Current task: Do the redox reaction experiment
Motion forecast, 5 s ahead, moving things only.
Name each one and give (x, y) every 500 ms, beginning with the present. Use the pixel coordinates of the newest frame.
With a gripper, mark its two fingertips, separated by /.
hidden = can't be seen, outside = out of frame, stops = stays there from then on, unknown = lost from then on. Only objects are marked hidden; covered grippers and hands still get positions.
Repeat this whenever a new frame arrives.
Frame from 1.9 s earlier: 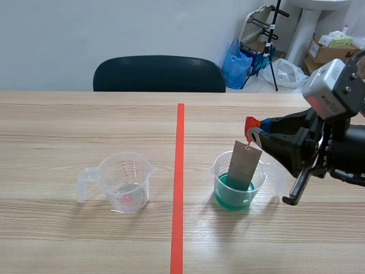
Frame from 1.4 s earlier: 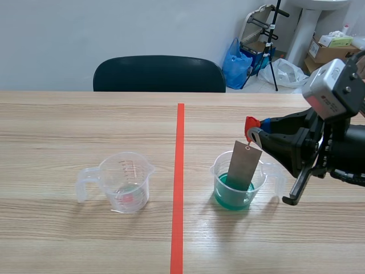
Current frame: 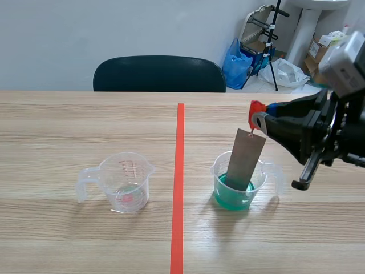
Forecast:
metal plate with red tab: (246, 154) (254, 137) (262, 121) (264, 114) stops
robot's right gripper: (260, 112)/(261, 111) (271, 87)/(271, 86) (274, 67)/(275, 66) (282, 49)/(283, 48) stops

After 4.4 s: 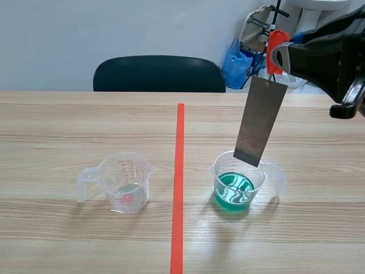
robot's left gripper: outside outside outside outside outside (11, 205)/(11, 205) (136, 140)/(136, 140) (199, 134)/(199, 134) (219, 129)/(219, 129) (218, 129)/(218, 129) (126, 131)/(126, 131)

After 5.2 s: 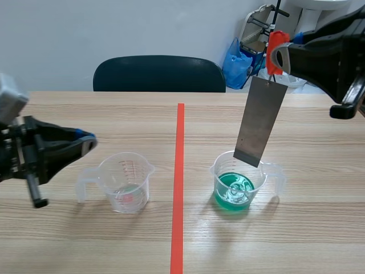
robot's left gripper: (80, 137)/(80, 137) outside outside outside outside outside outside outside outside stops

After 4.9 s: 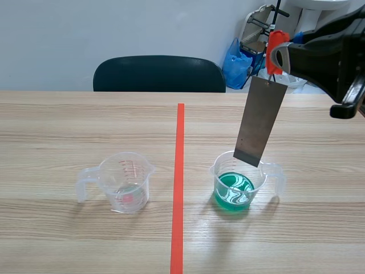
metal plate with red tab: (263, 111) (263, 111) (263, 111) (264, 111) (262, 115) (253, 135) (244, 155) (244, 157) stops
robot's right gripper: (280, 50)/(281, 49) (280, 50)/(281, 49) (280, 50)/(281, 49) (280, 50)/(281, 49) (276, 52)/(277, 51) (260, 93)/(260, 92) (252, 120)/(253, 119) (253, 126)/(254, 125) stops

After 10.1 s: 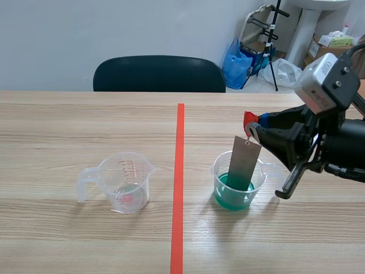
metal plate with red tab: (244, 158) (244, 158) (244, 158) (246, 152) (248, 142) (256, 123) (254, 119) (255, 122) (255, 122) (259, 112) (257, 112)
robot's right gripper: (253, 123)/(254, 122) (253, 123)/(254, 122) (253, 123)/(254, 122) (256, 121)/(256, 120) (264, 96)/(265, 95) (271, 73)/(272, 72) (268, 62)/(269, 61) (269, 67)/(270, 66) (270, 63)/(271, 62) (273, 53)/(274, 52) (273, 53)/(274, 52)

